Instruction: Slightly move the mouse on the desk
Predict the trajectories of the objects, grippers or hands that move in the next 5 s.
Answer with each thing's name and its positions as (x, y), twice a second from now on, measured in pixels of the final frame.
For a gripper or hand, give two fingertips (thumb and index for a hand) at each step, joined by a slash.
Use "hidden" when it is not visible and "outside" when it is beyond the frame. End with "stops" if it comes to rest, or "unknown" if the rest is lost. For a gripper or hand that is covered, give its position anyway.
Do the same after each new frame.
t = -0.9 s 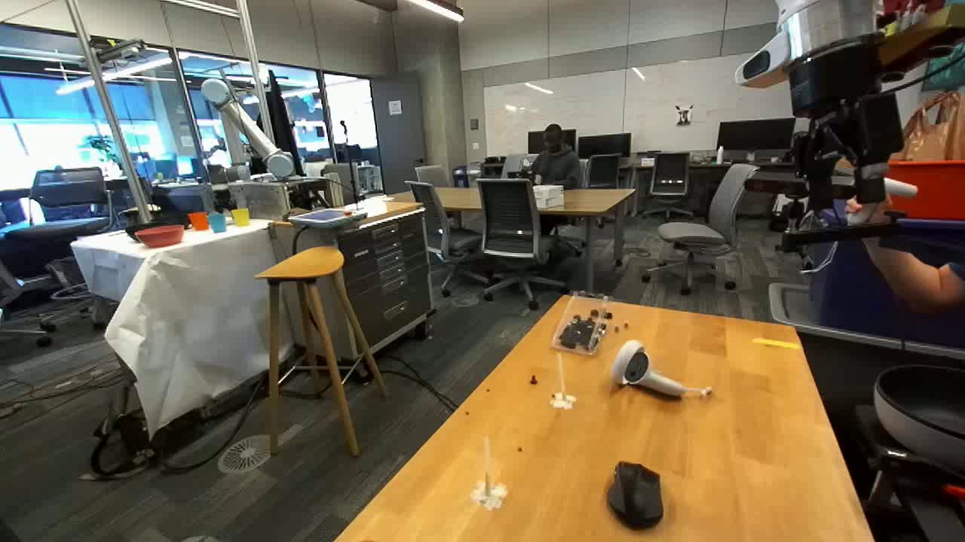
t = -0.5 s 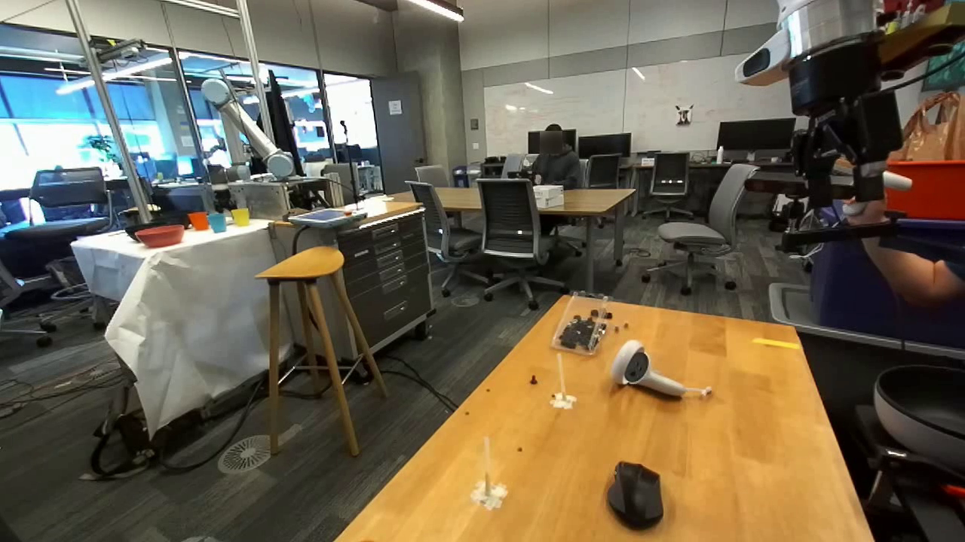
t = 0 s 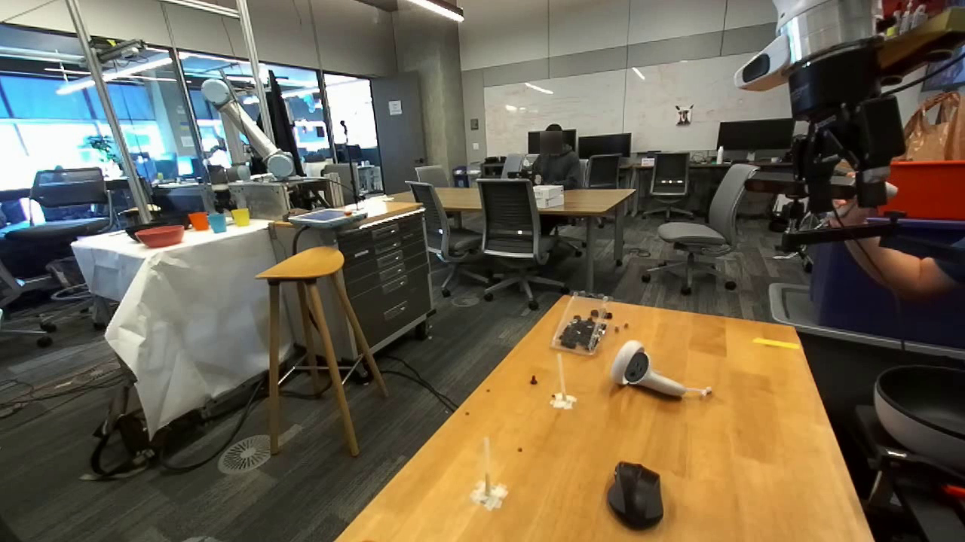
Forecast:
human hand: (858, 194)/(837, 212) (855, 193)/(833, 211) (880, 206)/(860, 221) (821, 219)/(802, 230) (803, 247)/(781, 259) (803, 261)/(782, 277) (813, 279)/(793, 296) (809, 290)/(790, 306) (803, 298)/(784, 314) stops
gripper: (824, 212)/(870, 207) (804, 223)/(851, 221) (805, 224)/(852, 222) (722, 232)/(751, 242) (648, 286)/(667, 303) (623, 345)/(641, 367) (629, 396)/(638, 407) (643, 429)/(646, 434) (647, 440)/(650, 444) (634, 445)/(637, 450) (624, 452)/(627, 457)

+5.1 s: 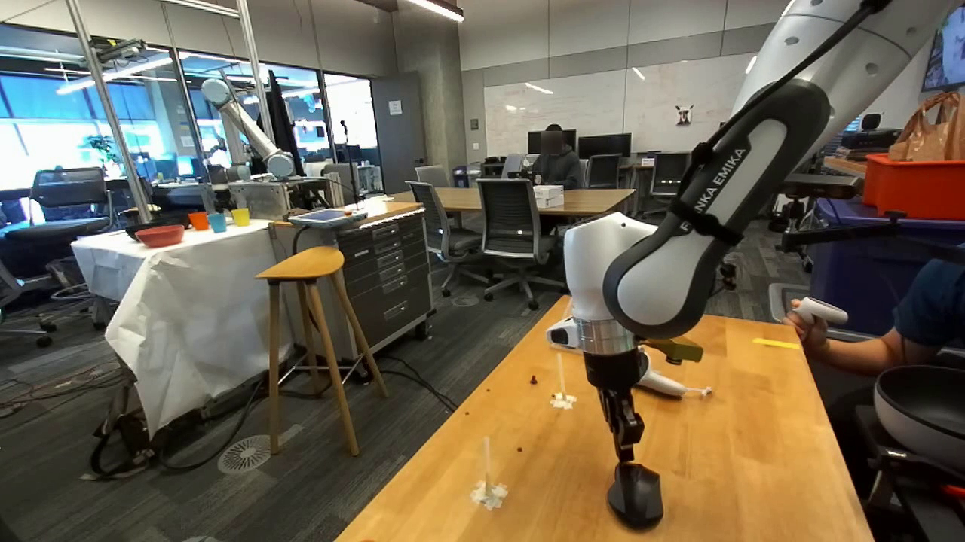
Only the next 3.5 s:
human hand: (804, 306)/(789, 319) (806, 294)/(789, 311) (807, 262)/(789, 280) (811, 240)/(791, 257) (823, 208)/(802, 221) (830, 198)/(809, 213) (836, 194)/(814, 210) (841, 198)/(818, 213)
gripper: (625, 455)/(627, 459) (624, 459)/(627, 464) (615, 441)/(618, 445) (618, 398)/(620, 402) (626, 339)/(629, 341) (636, 292)/(639, 294) (649, 264)/(664, 269) (657, 248)/(688, 252)

